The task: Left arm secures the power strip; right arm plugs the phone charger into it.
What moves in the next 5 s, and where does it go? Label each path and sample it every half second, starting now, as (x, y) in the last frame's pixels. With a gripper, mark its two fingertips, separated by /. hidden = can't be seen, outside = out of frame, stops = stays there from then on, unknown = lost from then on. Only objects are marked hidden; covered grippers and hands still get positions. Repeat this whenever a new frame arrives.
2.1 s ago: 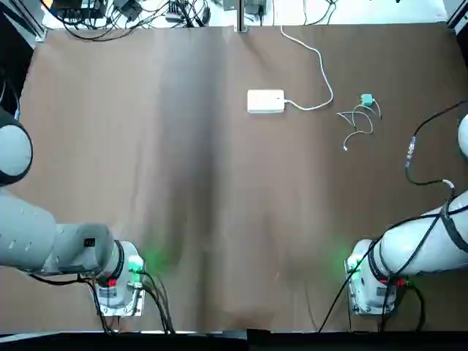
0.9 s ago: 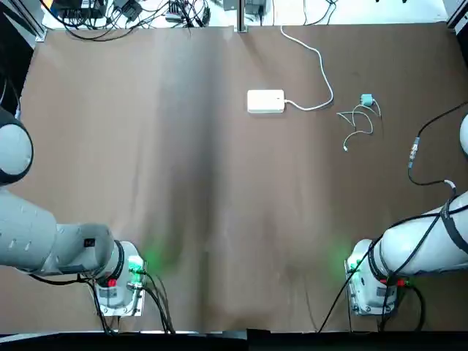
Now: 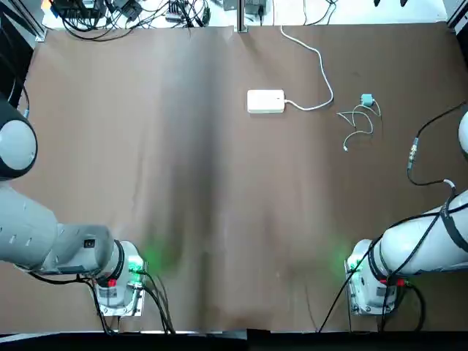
left gripper: (86, 16)/(112, 11) (94, 17)/(118, 12) (108, 21)/(128, 16) (122, 22)/(135, 18) (136, 22)/(142, 19) (157, 30)/(159, 27) (186, 46)/(189, 44) (214, 65)/(216, 63) (233, 81)/(235, 79) (247, 90)/(249, 88) (254, 98)/(256, 95)
right gripper: (376, 7)/(403, 7) (381, 7)/(408, 6) (387, 9)/(413, 5) (393, 17)/(410, 13) (398, 26)/(407, 21) (400, 37)/(405, 38) (398, 49)/(405, 65) (388, 66)/(395, 88) (381, 74)/(384, 95) (373, 85)/(375, 103) (369, 88)/(372, 106)

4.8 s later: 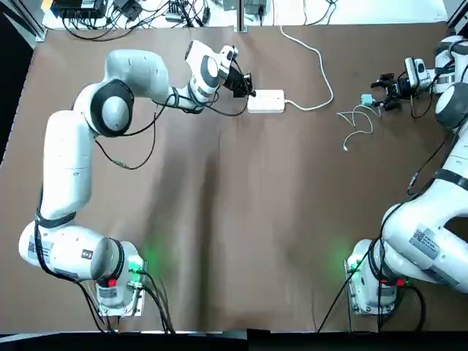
teal phone charger with white cable: (367, 99) (367, 99) (367, 99) (367, 99) (367, 99) (367, 99) (368, 99) (370, 97) (386, 76) (394, 46) (374, 31)
right gripper: (371, 86)/(373, 105) (366, 91)/(370, 107) (365, 93)/(368, 106) (364, 94)/(367, 106) (364, 94)/(366, 105) (364, 94)/(367, 105) (365, 94)/(367, 105) (368, 92)/(370, 103) (383, 71)/(386, 82) (391, 42)/(395, 50) (371, 29)/(376, 34)

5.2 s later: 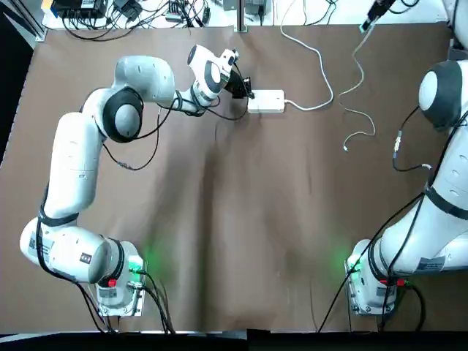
teal phone charger with white cable: (366, 26) (344, 31) (316, 45) (295, 71) (283, 93) (275, 106) (273, 103) (272, 96) stops
right gripper: (363, 24)/(369, 27) (339, 29)/(348, 32) (311, 43)/(321, 46) (289, 70)/(300, 72) (277, 91)/(289, 93) (270, 103)/(282, 105) (267, 101)/(280, 102) (266, 95)/(278, 96) stops

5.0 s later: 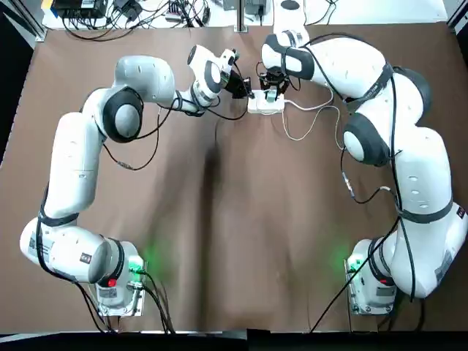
left gripper: (252, 99)/(254, 96) (252, 99)/(254, 96) (252, 99)/(254, 96) (252, 99)/(254, 96) (252, 99)/(254, 96) (252, 99)/(254, 96) (252, 99)/(254, 96) (252, 99)/(254, 96) (252, 98)/(254, 96) (252, 97)/(254, 94) (252, 88)/(254, 85)
right gripper: (265, 96)/(276, 97) (265, 96)/(276, 98) (265, 97)/(276, 98) (265, 97)/(276, 98) (265, 97)/(276, 98) (265, 97)/(276, 98) (265, 98)/(276, 99) (265, 94)/(279, 95) (268, 78)/(286, 81) (298, 34)/(317, 39) (363, 15)/(369, 8)

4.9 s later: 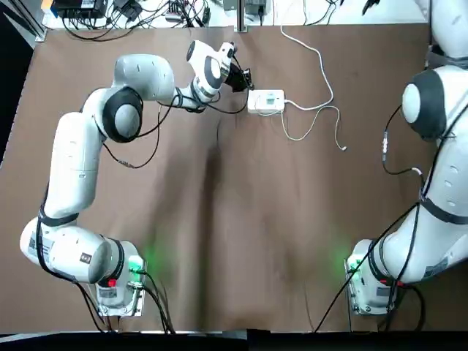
left gripper: (252, 90)/(254, 87) (252, 76)/(254, 73) (239, 57)/(243, 51) (215, 43)/(223, 34) (184, 33)/(199, 23) (154, 22)/(173, 15) (124, 15)/(145, 7) (110, 10)/(133, 4) outside outside outside

